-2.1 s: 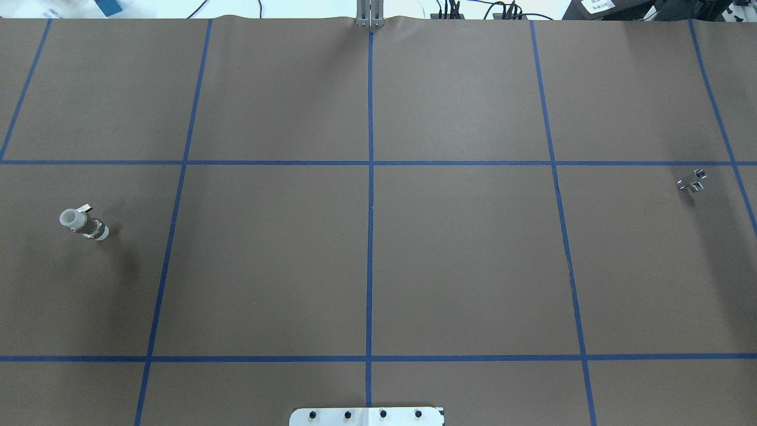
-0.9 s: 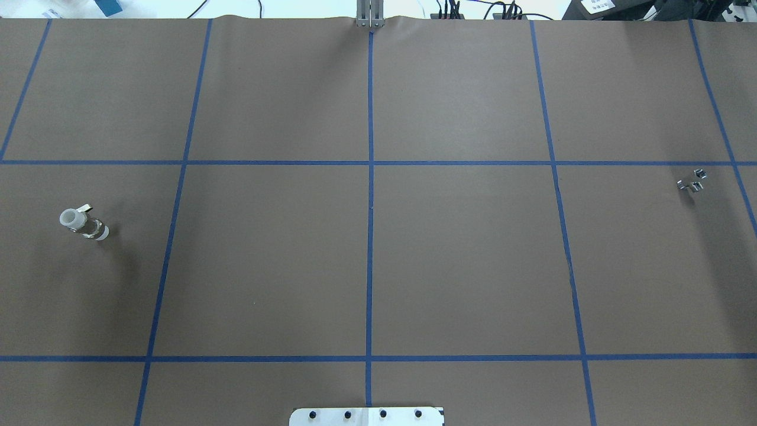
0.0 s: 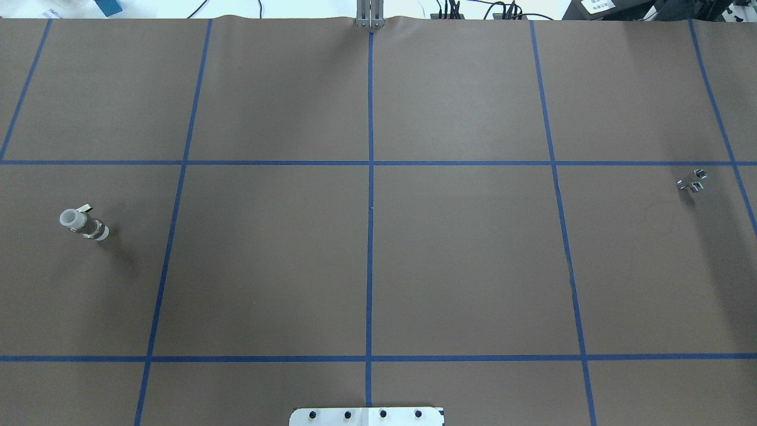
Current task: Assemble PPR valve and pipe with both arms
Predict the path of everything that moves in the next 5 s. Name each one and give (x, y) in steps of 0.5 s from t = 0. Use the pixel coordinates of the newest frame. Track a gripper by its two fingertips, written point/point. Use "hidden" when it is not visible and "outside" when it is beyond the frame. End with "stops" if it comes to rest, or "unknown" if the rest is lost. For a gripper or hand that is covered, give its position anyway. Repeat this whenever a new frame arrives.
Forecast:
white PPR valve: (84, 224) (84, 224) (84, 224) (84, 224) (84, 224) (84, 224) (84, 224) (84, 224) (84, 224) (88, 222) (110, 209)
robot's left gripper: outside outside/(22, 139) outside/(48, 162) (18, 189)/(68, 181) (34, 204)/(84, 197) (43, 216)/(93, 209) (47, 223)/(97, 217) (54, 229)/(102, 224) (68, 229)/(99, 226) (73, 227)/(97, 225) (97, 210)/(121, 207)

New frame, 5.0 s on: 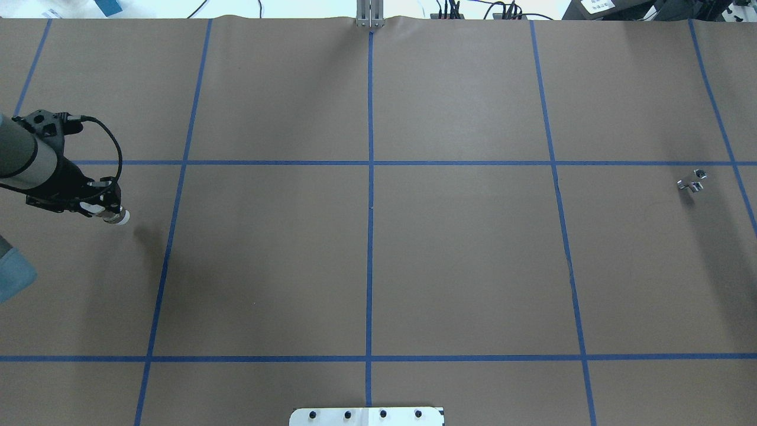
white PPR valve: (105, 211) (186, 192) (299, 197) (364, 188) (366, 190) (368, 192) (370, 195) (372, 198) stops
robot's left gripper: (93, 213)/(117, 210) (167, 195)/(192, 191) (298, 203)/(322, 199) (351, 188)/(374, 184) (354, 186)/(375, 183) (355, 191)/(376, 187) (358, 194)/(379, 191) (359, 197)/(380, 193) (360, 201)/(381, 197) (355, 203)/(385, 198) (350, 200)/(393, 192)

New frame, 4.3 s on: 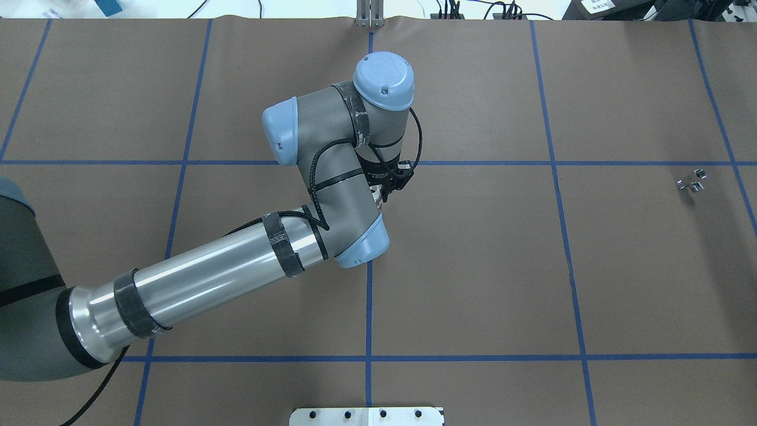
robot's left gripper: (359, 202)/(381, 198) (349, 202)/(391, 194) (349, 183)/(394, 175) (273, 134)/(324, 130) (135, 99)/(190, 106) (101, 102)/(156, 112) stops
robot's right gripper: outside outside outside outside (744, 145)/outside (698, 159)/(737, 151) (683, 173)/(718, 162) (680, 182)/(715, 170) (682, 185)/(716, 174) (681, 187)/(713, 176) (681, 186)/(705, 178)

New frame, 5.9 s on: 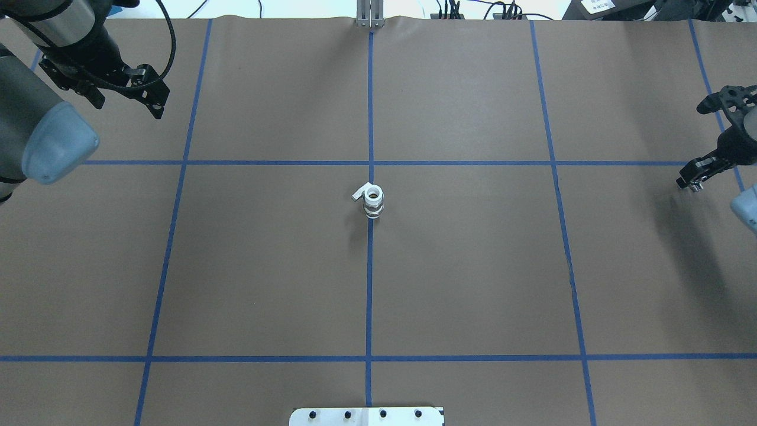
small chrome pipe fitting: (692, 181) (692, 181) (692, 181) (694, 178) (706, 146) (666, 100) (583, 93) (507, 109) (430, 125) (376, 141) (367, 158)
robot's left gripper: (104, 105)/(159, 115) (104, 105)/(159, 114) (104, 105)/(159, 114) (106, 103)/(160, 113) (106, 103)/(161, 113) (95, 108)/(150, 118) (67, 108)/(120, 122) (33, 116)/(83, 132) (29, 121)/(78, 137) stops
robot's right gripper: (679, 185)/(700, 178) (681, 186)/(700, 179) (683, 186)/(700, 181) (689, 182)/(700, 179) (701, 150)/(713, 147) (672, 89)/(687, 88) (567, 95)/(583, 98) (493, 119)/(509, 123) (415, 135)/(431, 140) (365, 146)/(381, 150) (364, 166)/(380, 169)

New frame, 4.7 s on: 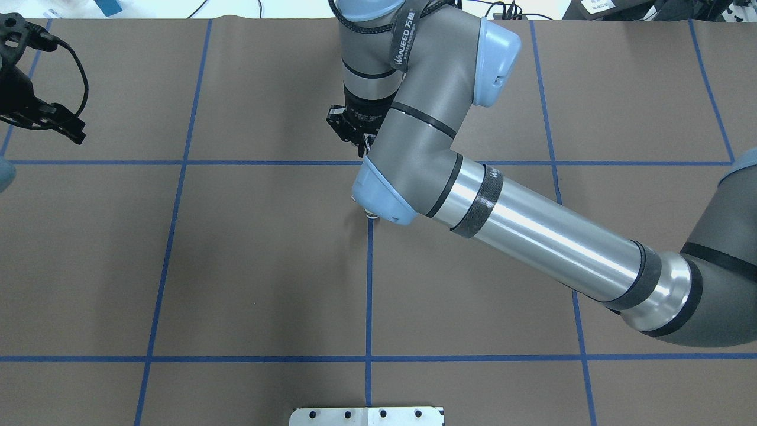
small chrome pipe fitting: (368, 147) (367, 164) (367, 171) (369, 175) (370, 177) (369, 178) (368, 179) (369, 181) stops
robot's right gripper: (364, 154)/(380, 157) (364, 171)/(379, 174) (363, 181)/(379, 184) (367, 185)/(383, 187) (367, 186)/(382, 188) (366, 187)/(382, 190) (364, 187)/(379, 189) (363, 187)/(378, 190) stops

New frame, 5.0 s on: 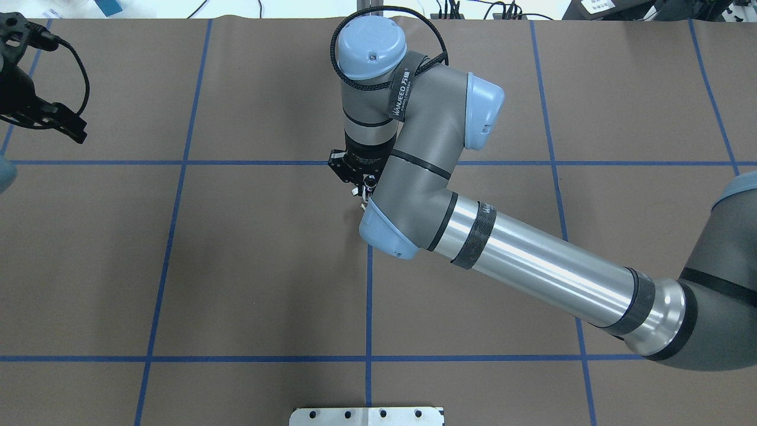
robot's left gripper: (34, 124)/(81, 139) (34, 125)/(81, 140) (34, 125)/(81, 140) (34, 125)/(81, 140) (33, 122)/(80, 137) outside/(37, 126) outside outside outside outside outside
robot's right gripper: (362, 193)/(378, 195) (362, 195)/(377, 198) (362, 195)/(379, 198) (351, 190)/(393, 197) (356, 165)/(406, 176) (498, 122)/(552, 131) (713, 109)/outside outside outside outside outside

